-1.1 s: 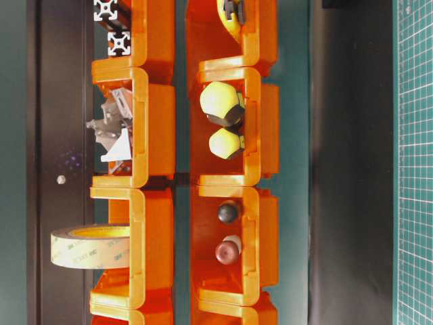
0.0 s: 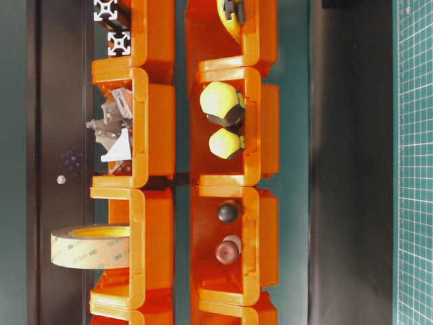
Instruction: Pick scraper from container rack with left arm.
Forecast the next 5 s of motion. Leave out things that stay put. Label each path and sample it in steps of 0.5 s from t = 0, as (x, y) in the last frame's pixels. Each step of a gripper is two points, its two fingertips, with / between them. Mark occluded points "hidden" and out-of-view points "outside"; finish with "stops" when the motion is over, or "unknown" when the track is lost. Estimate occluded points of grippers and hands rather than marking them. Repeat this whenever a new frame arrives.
wooden-handled metal scraper: hidden hidden hidden hidden hidden hidden hidden hidden hidden (315, 106) (324, 111)

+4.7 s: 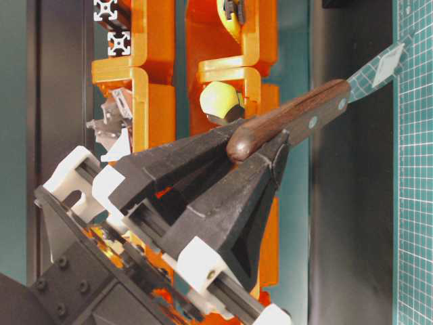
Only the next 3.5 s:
wooden-handled metal scraper: (315, 106) (330, 114) hidden (431, 108) (430, 103) stops
black robot gripper: (286, 133)/(260, 118) (295, 137)/(272, 126) (293, 165)/(276, 152) (274, 225)/(260, 212) outside outside outside outside

